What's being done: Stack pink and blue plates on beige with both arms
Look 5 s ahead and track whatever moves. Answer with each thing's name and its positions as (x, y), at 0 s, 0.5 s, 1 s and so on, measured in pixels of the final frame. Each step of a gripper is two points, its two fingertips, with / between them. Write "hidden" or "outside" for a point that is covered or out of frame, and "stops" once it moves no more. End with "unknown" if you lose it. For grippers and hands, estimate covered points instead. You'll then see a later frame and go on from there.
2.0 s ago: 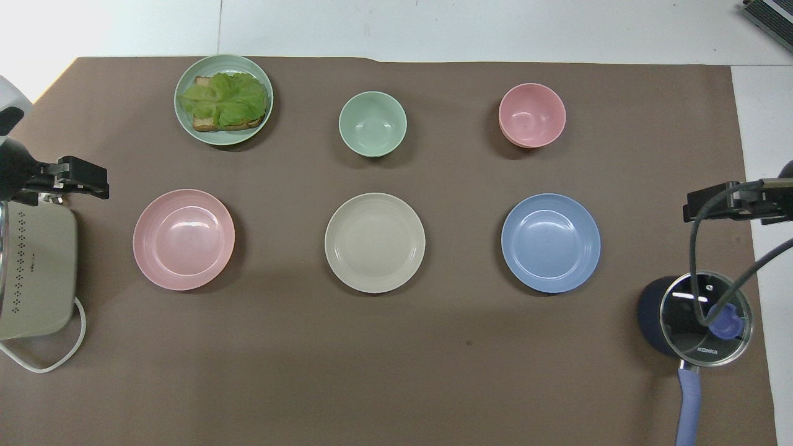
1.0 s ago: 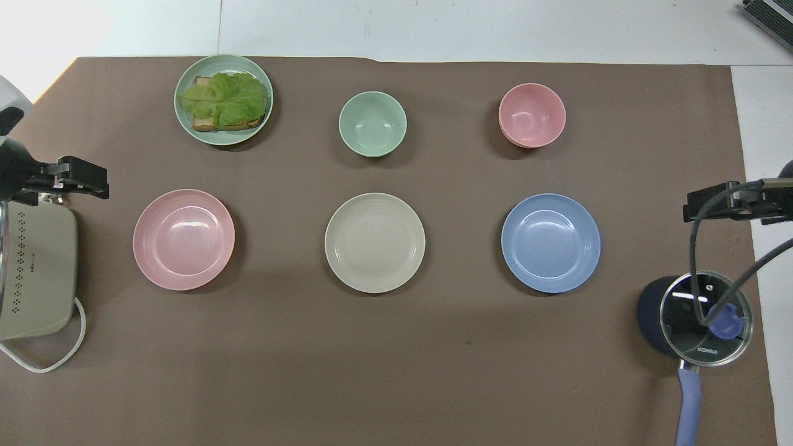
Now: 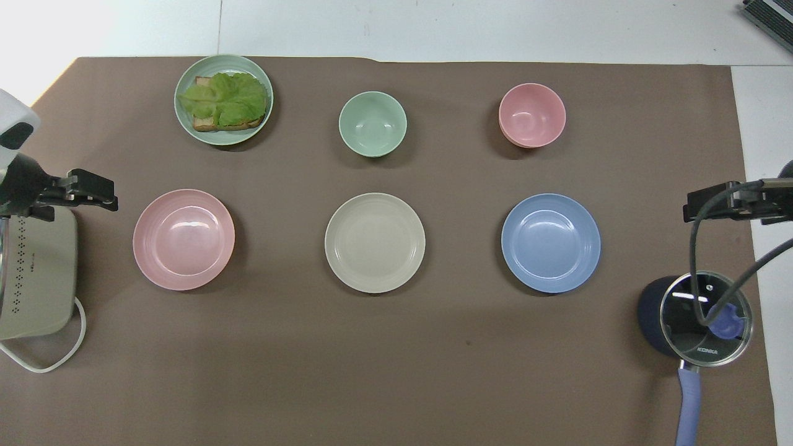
pink plate: (183, 239) (183, 239) (183, 239) (183, 239) (188, 238) (194, 236) (208, 237) (283, 242) (337, 244) (365, 244) (374, 242)
robot's left gripper: (111, 202)/(50, 213) (138, 223)/(88, 232) (152, 229)/(107, 237) (162, 231)/(119, 245) (159, 237)/(137, 244) (142, 234)/(139, 235) (148, 242)/(145, 242) (244, 252)/(242, 253) (307, 252)/(304, 253) (319, 246)/(306, 251) (306, 216)/(263, 233)

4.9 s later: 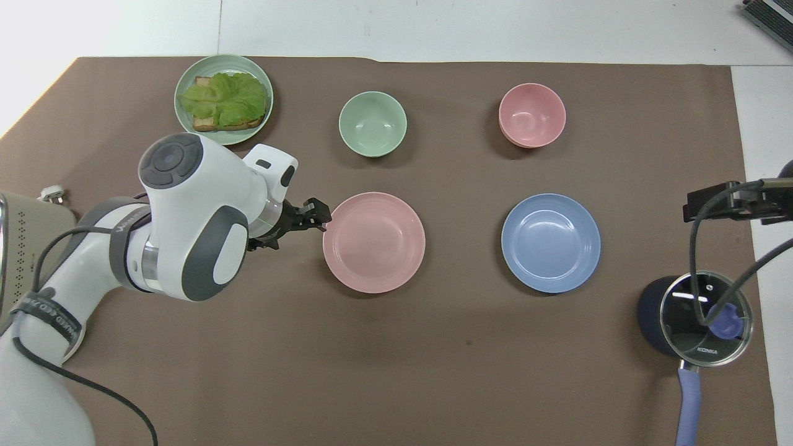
blue plate: (550, 243) (550, 243) (550, 243) (550, 243) (550, 243) (550, 243) (550, 243) (550, 243) (550, 243) (549, 238) (540, 226)
robot's left gripper: (320, 227)/(282, 242) (211, 182)/(161, 191) (139, 177)/(77, 177) (129, 175)/(66, 176) stops
robot's right gripper: (763, 216)/(690, 214) (763, 216)/(690, 214) (763, 216)/(690, 214) (763, 216)/(690, 214) (762, 216)/(689, 214) (751, 210)/(682, 207) (688, 221)/(632, 217) (640, 225)/(594, 223) (620, 238)/(579, 236) (602, 238)/(587, 237) (591, 232)/(588, 232)

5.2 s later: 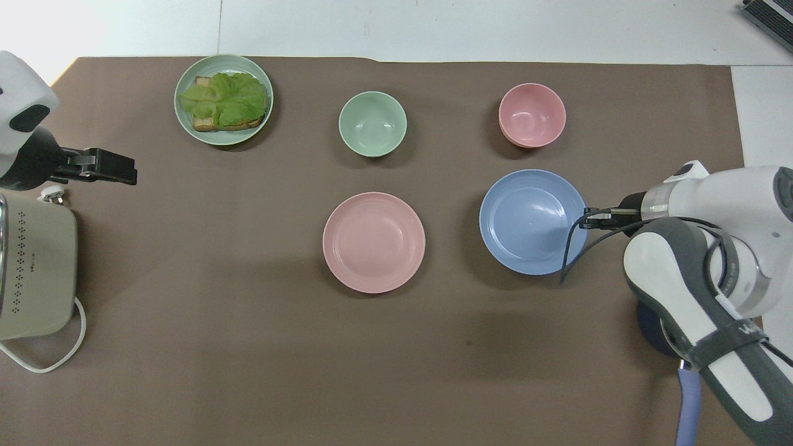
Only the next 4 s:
blue plate: (533, 222) (463, 219) (390, 230) (374, 244) stops
robot's right gripper: (586, 227)/(584, 227) (529, 222)/(527, 222) (438, 239)/(436, 239) (427, 248)/(425, 248) (440, 244)/(415, 242) (524, 193)/(478, 187) (654, 205)/(597, 191) (754, 216)/(684, 201) (761, 203)/(688, 192)

